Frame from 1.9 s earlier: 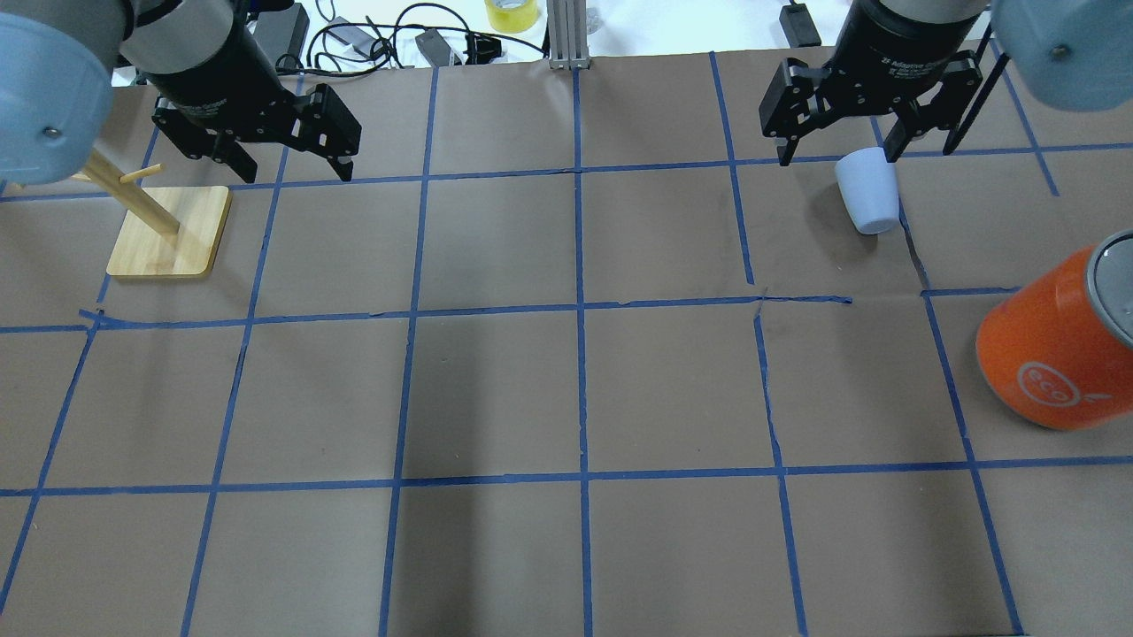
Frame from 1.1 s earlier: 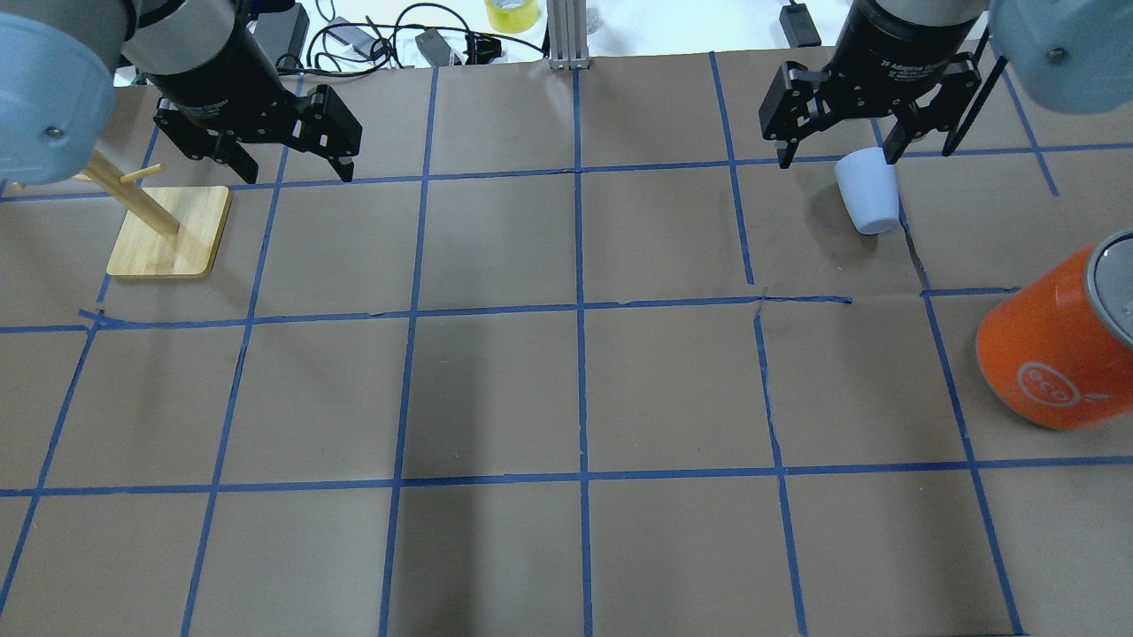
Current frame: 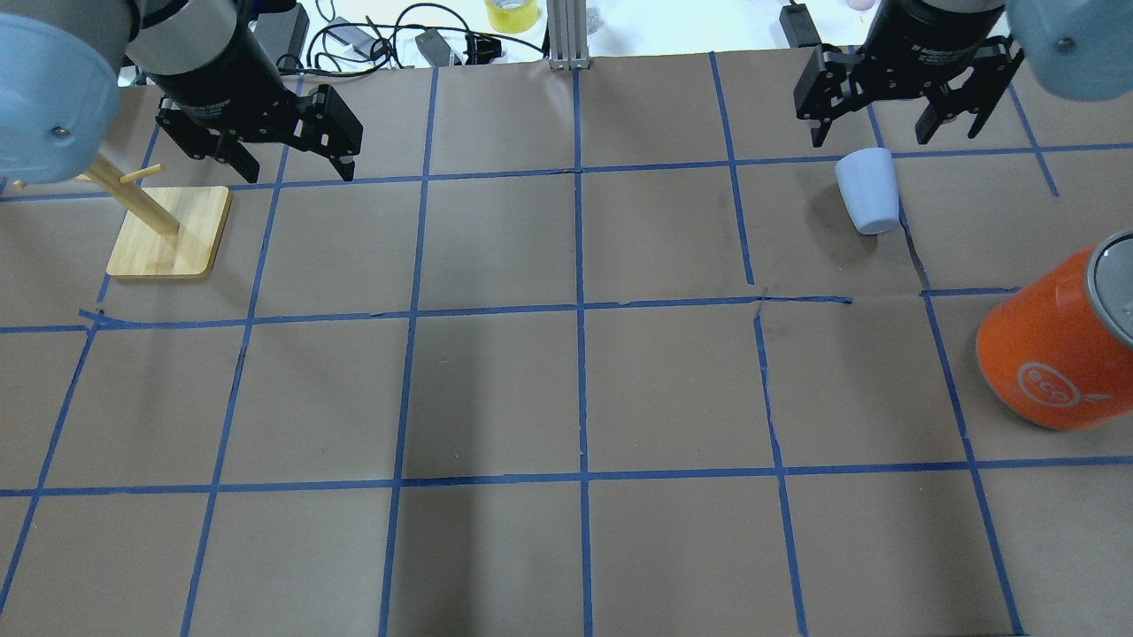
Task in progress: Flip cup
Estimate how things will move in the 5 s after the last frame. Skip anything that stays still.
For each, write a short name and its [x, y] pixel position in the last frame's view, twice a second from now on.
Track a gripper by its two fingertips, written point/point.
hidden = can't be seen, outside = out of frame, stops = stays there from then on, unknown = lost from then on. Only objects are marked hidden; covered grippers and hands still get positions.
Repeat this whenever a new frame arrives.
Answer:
pale blue cup: [867, 189] [867, 189] [867, 190] [867, 191] [802, 192] [707, 193] [615, 202] [560, 221] [536, 252] [535, 275] [538, 283]
robot's right gripper: [857, 131]/[945, 130] [865, 156]/[934, 155] [845, 184]/[905, 181] [840, 193]/[892, 189] [798, 183]/[847, 176] [679, 198]/[725, 177] [597, 218]/[629, 181] [551, 245]/[562, 198] [526, 285]/[527, 238] [535, 306]/[534, 259] [537, 310]/[537, 254]

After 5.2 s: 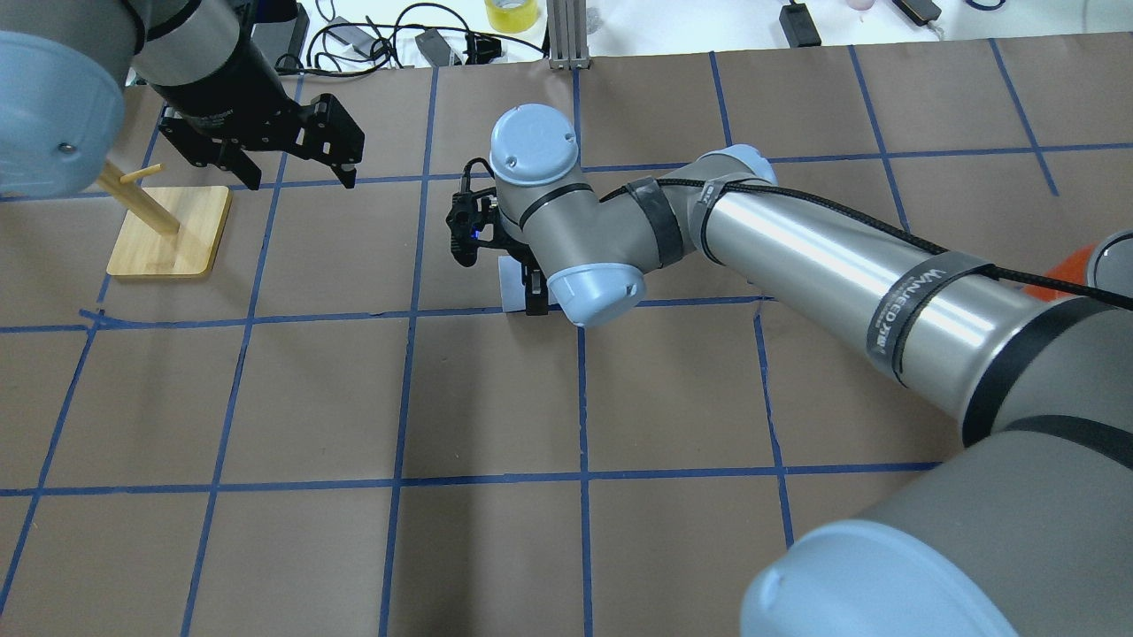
pale blue cup: [538, 283] [538, 283] [538, 283] [538, 283] [538, 283] [538, 283] [538, 283] [538, 283] [538, 272] [538, 258] [516, 227]
robot's left gripper: [262, 183]/[348, 180] [264, 182]/[351, 178] [308, 186]/[382, 162] [361, 210]/[417, 173] [410, 242]/[456, 211] [443, 254]/[483, 220] [486, 276]/[518, 241] [507, 288]/[536, 254] [532, 269]/[547, 250] [540, 249]/[542, 247] [533, 180]/[535, 177]
robot's right gripper: [539, 302]/[538, 244] [590, 257]/[598, 191] [746, 192]/[785, 122] [796, 180]/[883, 145] [801, 177]/[905, 180] [796, 176]/[900, 186] [792, 179]/[896, 187] [780, 183]/[884, 187] stops

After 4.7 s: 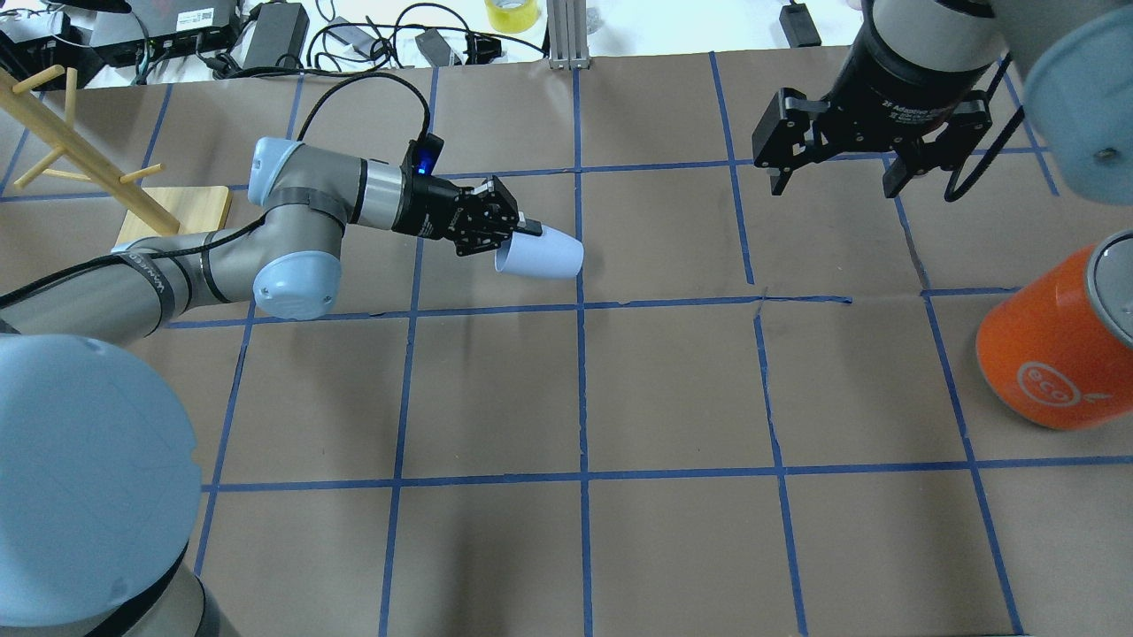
pale blue cup: [538, 253] [502, 210] [445, 184] [365, 188] [324, 190] [321, 196] [326, 202] stops
robot's left gripper: [539, 233]/[541, 231] [520, 163]/[522, 160] [457, 163]/[459, 161] [374, 171]/[377, 171] [344, 184]/[347, 184] [343, 190]/[346, 191] [347, 199]/[351, 199] [322, 181]/[362, 187] [290, 154]/[360, 156] [271, 148]/[358, 145] [248, 148]/[341, 145]

